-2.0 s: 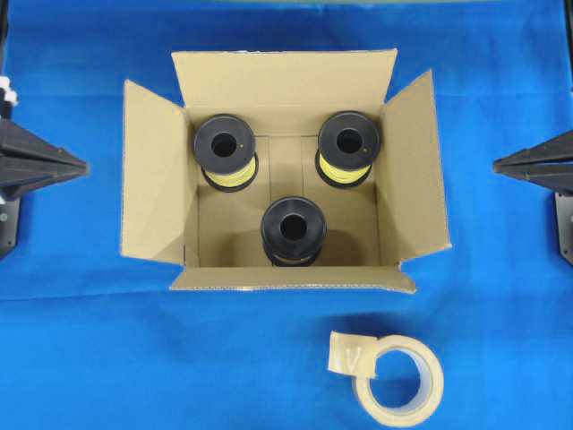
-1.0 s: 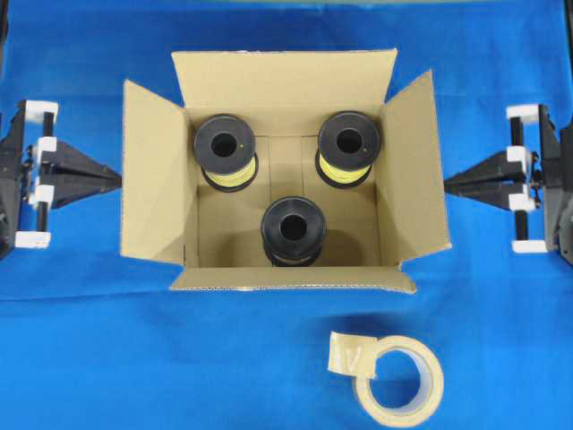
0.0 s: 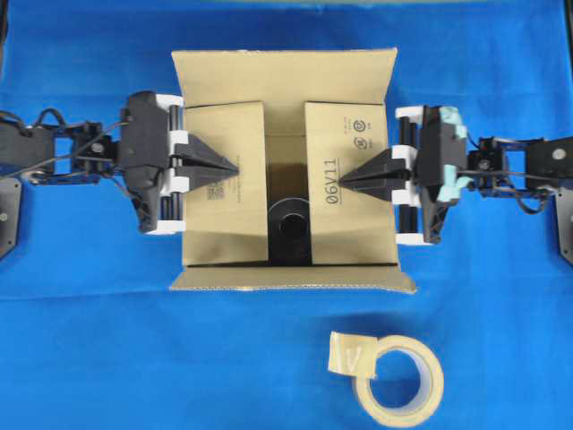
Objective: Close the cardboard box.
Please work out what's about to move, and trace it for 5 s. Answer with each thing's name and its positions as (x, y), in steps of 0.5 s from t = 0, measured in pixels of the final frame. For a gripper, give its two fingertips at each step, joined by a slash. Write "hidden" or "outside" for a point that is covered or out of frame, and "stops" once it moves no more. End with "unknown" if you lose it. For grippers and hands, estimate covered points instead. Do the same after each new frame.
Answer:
cardboard box: (287, 170) (287, 170) (287, 167) (287, 156) (287, 156) (287, 156) (287, 156) (287, 156) (287, 150) stops
robot's left gripper: (235, 171)/(235, 175) (242, 175)/(243, 178) (294, 124)/(295, 128) (319, 100)/(320, 104) (319, 103)/(320, 107) (319, 106)/(320, 110) (317, 110)/(318, 114) (315, 112)/(316, 116) stops
robot's right gripper: (343, 186)/(344, 179) (339, 186)/(339, 180) (339, 186)/(339, 180) (339, 186)/(339, 179) (339, 186)/(339, 179) (355, 211)/(355, 202) (405, 340)/(402, 331) (395, 355)/(391, 347) (378, 278)/(376, 269) (365, 221)/(364, 214) (361, 220)/(361, 213)

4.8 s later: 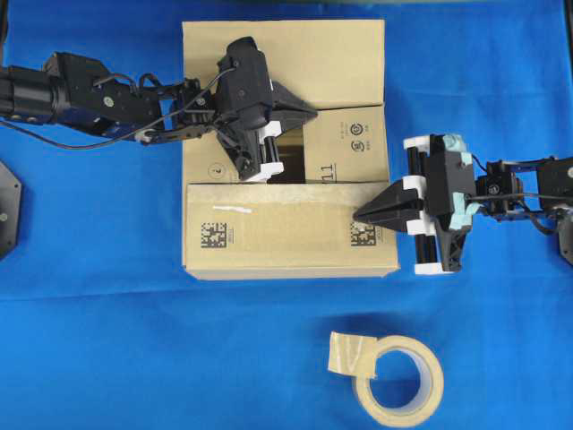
cardboard box: (287, 150) (287, 150) (287, 150) (287, 150) (287, 153) (288, 167) (288, 191) stops
robot's left gripper: (315, 115)/(316, 119) (316, 109)/(316, 113) (310, 30)/(311, 34) outside outside (298, 25)/(299, 29) (308, 113)/(308, 117) (281, 146)/(281, 150) (270, 152)/(271, 155) (271, 152)/(271, 156) (269, 160)/(270, 164)
robot's right gripper: (361, 220)/(361, 214) (361, 220)/(361, 213) (360, 220)/(360, 213) (358, 219)/(358, 212) (358, 219)/(358, 212) (358, 219)/(358, 212) (358, 219)/(358, 212) (358, 219)/(358, 212) (355, 199)/(355, 192) (356, 182)/(357, 175) (359, 183)/(360, 176)

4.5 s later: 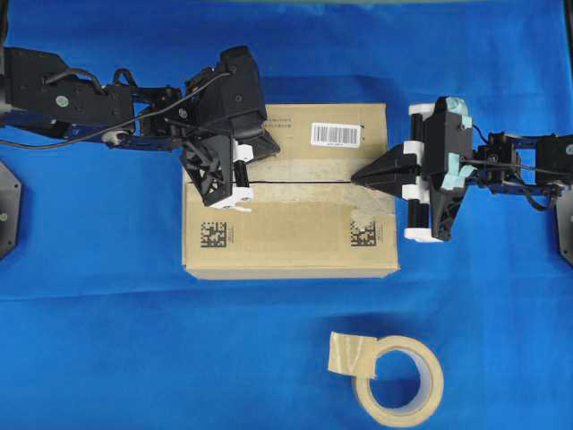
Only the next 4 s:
robot's left gripper: (271, 152)/(272, 156) (268, 161)/(269, 164) (225, 164)/(226, 168) (213, 178)/(213, 182) (211, 183)/(211, 187) stops

